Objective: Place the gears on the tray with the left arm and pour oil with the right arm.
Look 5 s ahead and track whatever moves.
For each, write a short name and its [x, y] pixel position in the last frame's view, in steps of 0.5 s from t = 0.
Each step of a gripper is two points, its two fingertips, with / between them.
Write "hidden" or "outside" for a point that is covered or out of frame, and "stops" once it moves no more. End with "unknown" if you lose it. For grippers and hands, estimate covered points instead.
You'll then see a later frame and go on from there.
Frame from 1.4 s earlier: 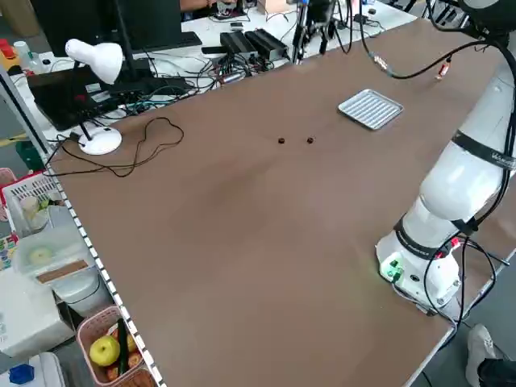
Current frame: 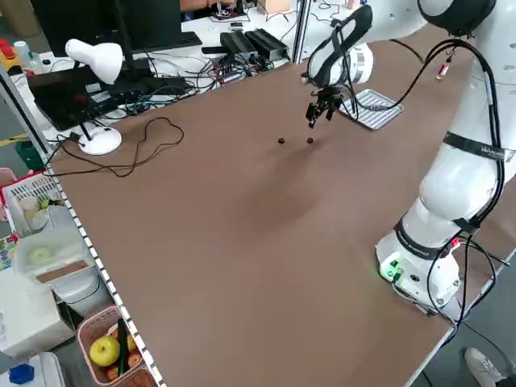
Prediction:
small black gear: [310, 140] [310, 140] [310, 140] [310, 140] [310, 140] [310, 137] [324, 128] [347, 115] [370, 102] [369, 108] [368, 114]
left gripper: [311, 127]/[329, 120] [308, 135]/[325, 128] [305, 143]/[321, 136] [306, 143]/[317, 138] [307, 143]/[314, 140] [308, 139]/[313, 137] [322, 129]/[327, 128] [345, 116]/[350, 115] [368, 103]/[373, 102] [364, 105]/[375, 101] [360, 107]/[378, 100]
right gripper: [444, 47]/[457, 50] [441, 55]/[455, 59] [438, 64]/[452, 68] [439, 66]/[450, 70] [439, 68]/[447, 71] [439, 67]/[447, 70] outside outside outside outside outside

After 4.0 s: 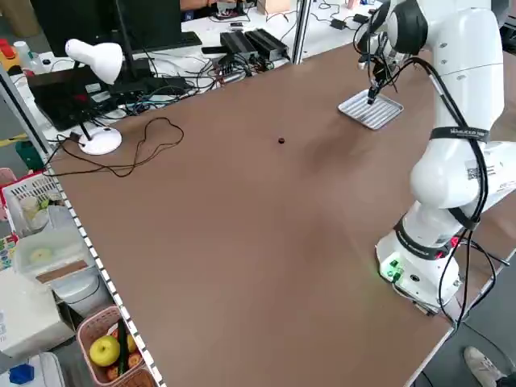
small black gear: [370, 102] [369, 108] [368, 114] stops
left gripper: [368, 103]/[373, 102] [364, 105]/[375, 101] [360, 107]/[378, 100] [328, 111]/[347, 105] [297, 115]/[316, 110] [278, 120]/[297, 116] [276, 127]/[295, 122] [274, 134]/[294, 129] [274, 138]/[292, 134] [276, 140]/[289, 137] [277, 141]/[286, 139]

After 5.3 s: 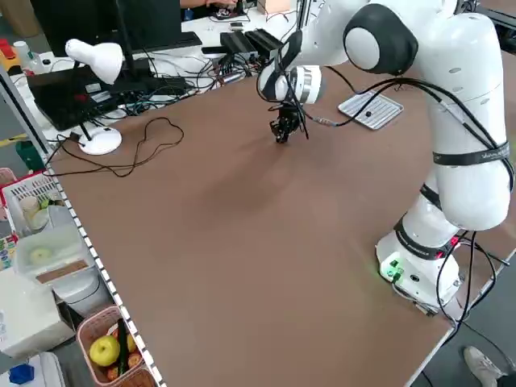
small black gear: [281, 140] [287, 130] [304, 120] [335, 108] [367, 97] [369, 103] [368, 106] [367, 109] stops
left gripper: [278, 142]/[285, 141] [285, 131]/[290, 131] [301, 120]/[306, 120] [333, 109]/[338, 108] [364, 98]/[369, 97] [368, 104]/[372, 103] [350, 94]/[361, 91] [333, 84]/[350, 79] [313, 68]/[335, 62] [292, 48]/[317, 42] [272, 28]/[299, 23]

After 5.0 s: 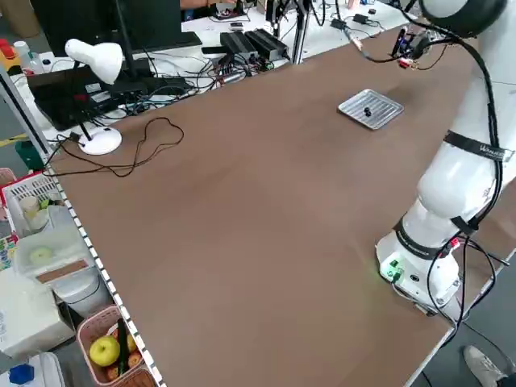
small red and white oil bottle: [406, 62] [400, 76] [397, 85] [397, 88] [398, 93] [401, 98] [411, 75] [421, 52] [433, 37] [448, 33] [449, 38]
right gripper: [404, 59]/[402, 66] [398, 72]/[397, 79] [395, 81]/[394, 89] [394, 85]/[394, 92] [395, 89]/[396, 97] [397, 94]/[398, 102] [408, 72]/[408, 79] [419, 49]/[418, 56] [431, 34]/[432, 40] [445, 31]/[450, 35] [446, 36]/[453, 40]

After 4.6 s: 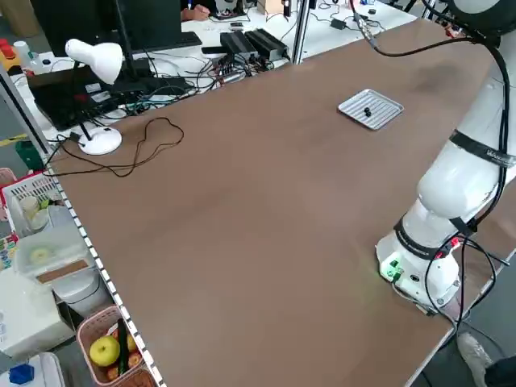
small red and white oil bottle: [451, 32] [449, 40] [447, 48] [445, 54] [443, 60] [442, 64] stops
right gripper: [447, 30]/[454, 34] [446, 38]/[453, 41] [444, 46]/[451, 49] [442, 53]/[449, 55] [440, 59]/[447, 61] [438, 62]/[446, 65] [437, 62]/[447, 65] [439, 57]/[452, 62] [440, 52]/[456, 59] outside outside

